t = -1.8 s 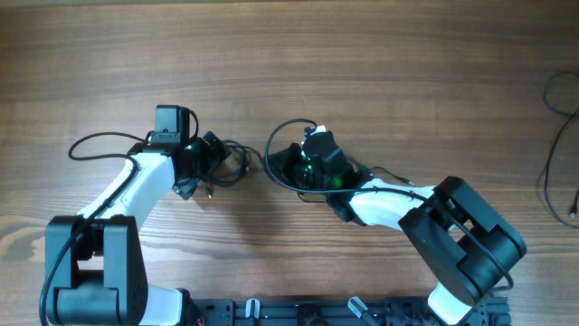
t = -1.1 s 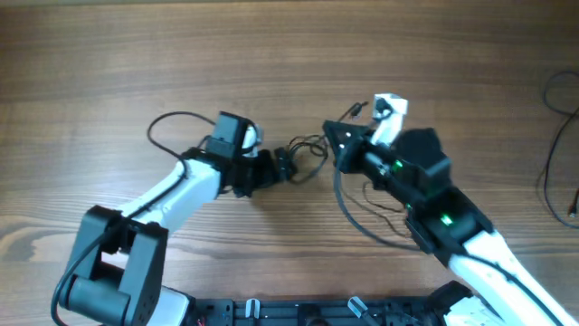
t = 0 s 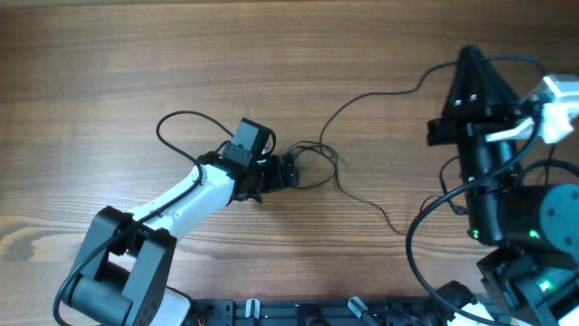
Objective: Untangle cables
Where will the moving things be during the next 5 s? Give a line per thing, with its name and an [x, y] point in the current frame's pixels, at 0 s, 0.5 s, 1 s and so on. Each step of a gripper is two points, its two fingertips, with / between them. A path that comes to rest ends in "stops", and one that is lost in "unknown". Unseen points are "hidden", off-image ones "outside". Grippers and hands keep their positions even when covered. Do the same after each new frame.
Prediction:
thick black cable: [398, 118] [405, 121] [407, 125] [413, 132] [419, 136] [414, 139] [403, 145] [374, 158] [365, 157] [361, 153] [363, 146]
thin black cable with silver plugs: [357, 186] [373, 192] [383, 195] [386, 195] stops
robot's left gripper: [261, 186]/[298, 175] [261, 184]/[297, 167] [304, 183]/[327, 171] [308, 174]/[328, 165] [297, 161]/[316, 160] [309, 170]/[322, 172] [314, 166]/[314, 166] stops
robot's right gripper: [474, 48]/[475, 48] [494, 47]/[495, 47] [436, 52]/[436, 52] [444, 71]/[445, 71] [480, 75]/[481, 75] [480, 76]/[481, 76] [442, 106]/[444, 106] [401, 133]/[440, 156] [350, 120]/[374, 147] [358, 131]/[371, 149] [364, 127]/[364, 128]

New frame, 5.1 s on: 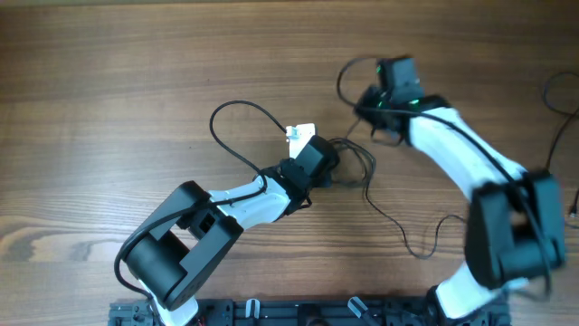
thick black cable: [364, 145] [470, 115] [523, 125] [515, 62] [513, 57] [516, 53] stops
thin black cable with silver plugs: [389, 195] [376, 185] [335, 165] [342, 172] stops
long black cable: [562, 149] hidden [562, 149] [562, 149] [562, 149] [562, 149] [562, 149] [562, 149] [562, 149] [562, 149] [565, 166]
robot's left gripper: [316, 164]/[316, 164] [311, 162]/[311, 162] [258, 149]/[258, 149] [269, 154]/[269, 154] [266, 153]/[267, 152] [266, 152]/[266, 152] [271, 153]/[286, 148] [269, 154]/[301, 145] stops
robot's right gripper: [368, 105]/[368, 105] [527, 69]/[527, 70] [536, 59]/[536, 59] outside [538, 1]/[539, 1] [513, 15]/[554, 35] [525, 44]/[570, 77] outside outside [566, 95]/[567, 95] outside

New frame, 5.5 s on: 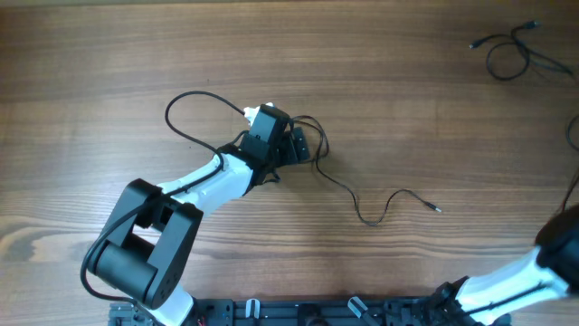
thin black cable with silver plugs: [342, 172] [342, 172] [342, 172] [342, 172] [340, 172] [338, 172] [326, 157] [318, 140] [366, 168] [380, 193] [371, 203]
robot's left gripper: [268, 154]/[304, 144] [267, 154]/[304, 144] [256, 160]/[293, 149] [201, 148]/[234, 123] [173, 165]/[202, 134] stops
robot's right gripper: outside [526, 73]/[564, 109] [436, 144]/[475, 162] [308, 177]/[342, 170] [350, 195]/[392, 207] [375, 178]/[401, 208] [375, 184]/[379, 189] [355, 105]/[355, 105] [450, 125]/[450, 125] [360, 167]/[361, 167] [323, 180]/[363, 181]

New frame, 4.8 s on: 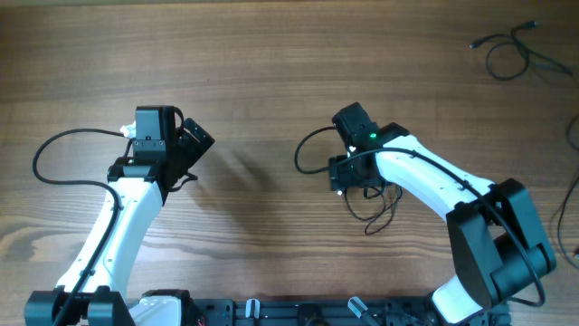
thin black cable with silver plugs: [371, 204] [372, 203] [395, 183] [453, 150] [505, 128] stops
robot's right gripper: [334, 180]/[372, 178] [337, 181]/[364, 189] [359, 174]/[359, 174] [451, 122]/[452, 122] [462, 121]/[490, 123] [462, 70]/[517, 73] [458, 141]/[518, 149] [461, 231]/[523, 237] [450, 293]/[509, 291] [446, 293]/[490, 296] [456, 280]/[489, 294]

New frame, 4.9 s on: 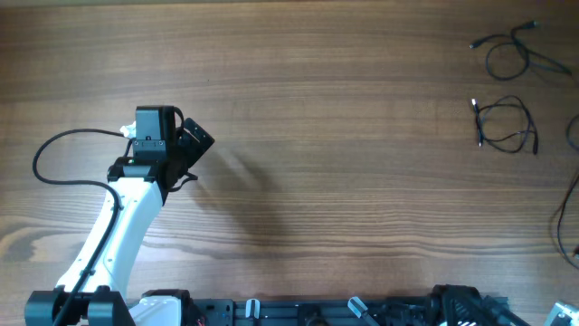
robot's right gripper: [451, 288]/[484, 299] [426, 218]/[478, 201] [383, 213]/[429, 176] [366, 211]/[404, 173] [365, 209]/[403, 173] [396, 176]/[444, 162] [405, 172]/[454, 163] stops

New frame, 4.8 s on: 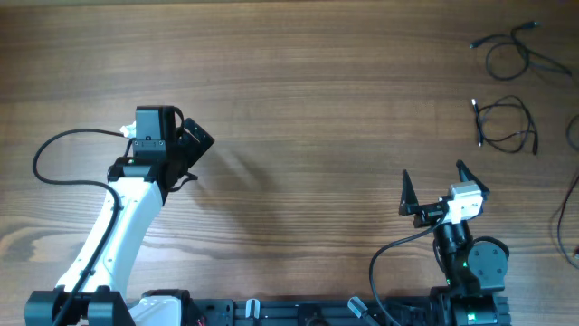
robot's left gripper: [173, 166]/[202, 135] [173, 171]/[203, 140] [158, 162]/[194, 135] [139, 207]/[177, 187] [136, 229]/[176, 211] [129, 219]/[173, 208] [154, 174]/[195, 169] [164, 174]/[206, 172] [166, 172]/[212, 174] [168, 170]/[216, 176] [168, 170]/[216, 176]

